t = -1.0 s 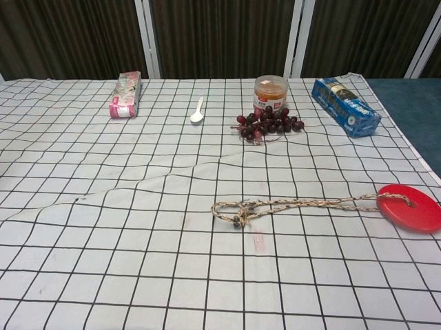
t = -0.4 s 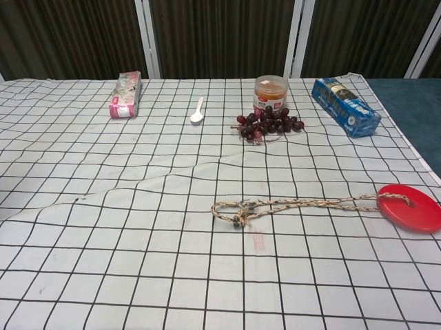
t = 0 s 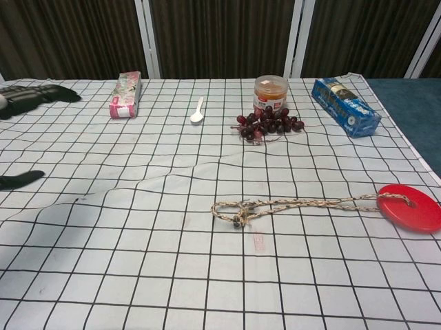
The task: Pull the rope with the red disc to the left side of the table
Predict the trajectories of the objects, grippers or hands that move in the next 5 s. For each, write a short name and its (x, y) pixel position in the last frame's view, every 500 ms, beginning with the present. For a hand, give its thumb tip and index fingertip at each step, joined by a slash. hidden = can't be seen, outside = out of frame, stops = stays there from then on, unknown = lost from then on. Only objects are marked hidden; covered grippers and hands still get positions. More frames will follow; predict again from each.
red disc: (411, 208) (411, 208) (411, 208) (411, 208) (411, 208) (411, 208) (254, 199) (47, 179) (1, 175) stops
braided beige rope: (296, 208) (296, 208) (296, 208) (296, 208) (296, 207) (294, 206) (153, 159) (15, 161) hidden hidden hidden
five-fingered robot hand: (43, 173)/(80, 98) (180, 209)/(223, 140) (227, 223)/(269, 164) (220, 224)/(255, 181) (218, 221)/(235, 202) (207, 208)/(209, 203) (68, 129)/(68, 124) outside outside outside outside

